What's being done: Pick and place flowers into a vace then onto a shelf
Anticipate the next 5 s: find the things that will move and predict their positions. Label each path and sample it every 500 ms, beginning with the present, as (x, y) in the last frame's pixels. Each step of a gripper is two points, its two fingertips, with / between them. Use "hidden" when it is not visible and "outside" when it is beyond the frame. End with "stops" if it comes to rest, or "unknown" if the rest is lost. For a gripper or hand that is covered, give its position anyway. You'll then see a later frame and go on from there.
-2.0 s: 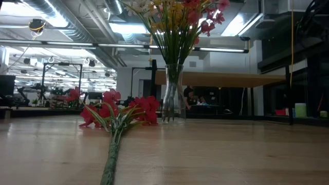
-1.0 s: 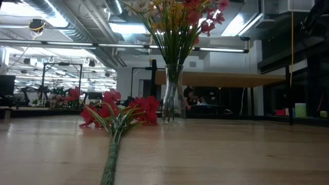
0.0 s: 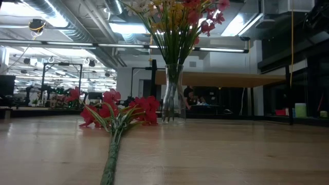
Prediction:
robot's left gripper: outside outside outside outside outside (189, 41)/(191, 40) (126, 80)/(127, 80) (116, 84)/(120, 82) (103, 109)/(126, 105) (102, 141)/(131, 137) (67, 149)/(83, 150)

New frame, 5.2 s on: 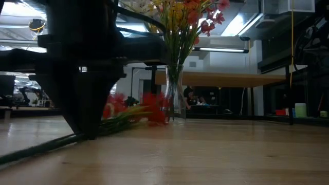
red artificial flower bunch: (111, 125) (141, 101) (176, 45) (168, 7) hidden hidden hidden hidden (247, 11) (249, 10) (252, 8)
robot's left gripper: (63, 150)/(70, 151) (49, 136)/(50, 136) (109, 18)/(109, 18) outside outside outside outside outside outside outside outside

